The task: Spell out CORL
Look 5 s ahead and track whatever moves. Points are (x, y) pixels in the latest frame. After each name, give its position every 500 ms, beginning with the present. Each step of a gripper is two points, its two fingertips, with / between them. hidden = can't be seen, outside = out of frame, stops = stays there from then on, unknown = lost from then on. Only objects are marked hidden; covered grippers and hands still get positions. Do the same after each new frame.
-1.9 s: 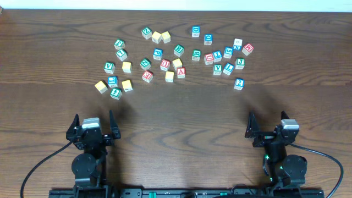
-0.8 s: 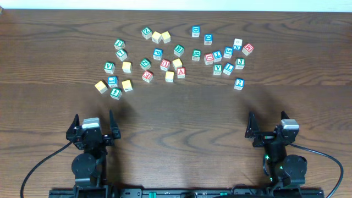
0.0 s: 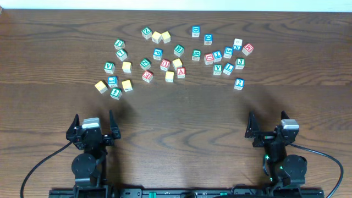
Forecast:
robot's left gripper: (78, 116)/(109, 112) (79, 115)/(109, 111) (83, 84)/(114, 84) (83, 65)/(114, 66) (82, 60)/(114, 60) (82, 60)/(113, 58) (81, 56)/(113, 52) (82, 57)/(113, 52) (84, 58)/(114, 53) (100, 54)/(125, 48) (148, 67)/(165, 67)
robot's right gripper: (251, 113)/(280, 112) (251, 113)/(280, 112) (251, 112)/(280, 112) (251, 112)/(280, 111) (251, 111)/(279, 110) (252, 84)/(282, 82) (239, 52)/(266, 49) (229, 41)/(254, 42) (233, 43)/(259, 44) (223, 44)/(246, 44) (233, 51)/(259, 55)

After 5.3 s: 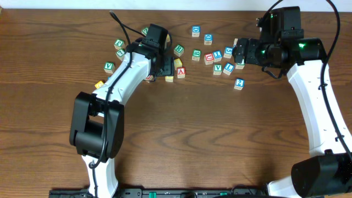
yellow C block: (169, 77) (169, 77) (169, 77) (167, 77) (166, 77) (165, 77) (164, 78) (163, 80) (163, 92) (168, 93) (167, 95)
robot's left gripper: (153, 69)/(169, 69) (156, 70)/(172, 71) (158, 70)/(174, 71) (160, 74)/(170, 74) (160, 73)/(168, 73) (158, 70)/(169, 71) (159, 75)/(167, 75) (158, 77)/(165, 78) (159, 90)/(167, 90) (164, 90)/(171, 90) (162, 92)/(170, 92)

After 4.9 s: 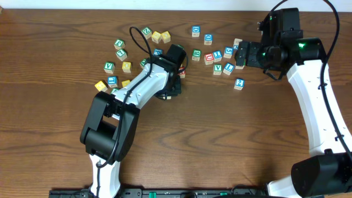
yellow C block: (167, 94) (166, 97) (166, 97) (166, 97) (166, 97) (166, 97) (166, 97) (164, 97) (163, 97) stops
yellow O block: (127, 67) (127, 67) (127, 67) (127, 67) (135, 69) (147, 71) (160, 73) (166, 79) (169, 86) (173, 93) (174, 95)
robot's left gripper: (163, 92)/(170, 91) (160, 94)/(171, 94) (130, 60)/(144, 57) (117, 60)/(131, 59) (122, 66)/(132, 66) (123, 66)/(129, 65) (146, 67)/(153, 65) (175, 91)/(181, 90) (167, 94)/(181, 91) (164, 81)/(180, 80) (125, 65)/(142, 63)

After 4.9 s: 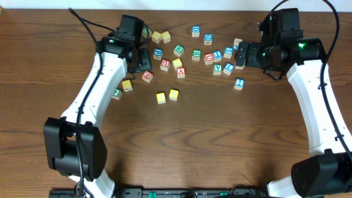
green R block: (179, 51) (179, 51) (179, 51) hidden hidden hidden hidden (177, 74) hidden (189, 95) (189, 95)
robot's left gripper: (128, 66)/(145, 63) (127, 53)/(144, 51) (160, 37)/(175, 39) (171, 47)/(184, 53) (174, 49)/(184, 53) (176, 49)/(182, 52) (172, 44)/(179, 46) (178, 79)/(186, 80) (184, 90)/(191, 91) (181, 92)/(190, 92) (146, 56)/(158, 54)
robot's right gripper: (236, 56)/(264, 60) (222, 54)/(245, 57) (222, 57)/(246, 61) (223, 64)/(247, 68) (224, 66)/(248, 69) (223, 66)/(249, 69) (223, 66)/(250, 69) (223, 65)/(250, 69) (223, 66)/(250, 69) (223, 66)/(250, 69) (225, 55)/(247, 60)

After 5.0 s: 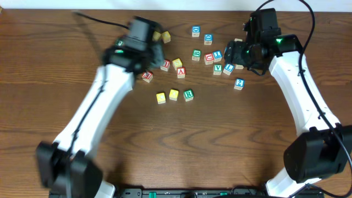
blue L block: (228, 69) (227, 69) (227, 69) (226, 69) (226, 69) (224, 70) (220, 73) (216, 75) (201, 87) (200, 91) (200, 91)
robot's left gripper: (146, 56)/(158, 54) (114, 52)/(128, 47) (114, 53)/(128, 48) (114, 53)/(128, 48) (114, 53)/(128, 48) (114, 53)/(128, 48) (114, 53)/(128, 48) (114, 53)/(128, 49) (114, 54)/(128, 49) (115, 58)/(129, 53) (118, 74)/(131, 70)
robot's right gripper: (225, 55)/(247, 60) (222, 62)/(235, 67) (223, 64)/(231, 67) (219, 63)/(234, 68) (220, 61)/(235, 66) (225, 64)/(232, 67) (227, 66)/(231, 67) (211, 72)/(216, 72) (197, 86)/(203, 84) (195, 87)/(203, 86) (204, 83)/(212, 83)

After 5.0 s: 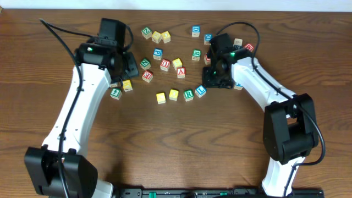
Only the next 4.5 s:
robot's left gripper: (118, 74)/(131, 70) (125, 90)/(135, 87) (138, 96)/(142, 95) (148, 101)/(149, 101) (153, 98)/(154, 98) (155, 98)/(156, 98) (157, 98)/(158, 98) (160, 96)/(161, 96) stops
robot's right gripper: (204, 83)/(212, 83) (210, 86)/(217, 86) (211, 85)/(216, 85) (211, 83)/(213, 83) (211, 87)/(211, 87) (209, 89)/(209, 89) (203, 92)/(203, 92) (202, 94)/(202, 94) (201, 95)/(201, 95) (199, 96)/(200, 96)

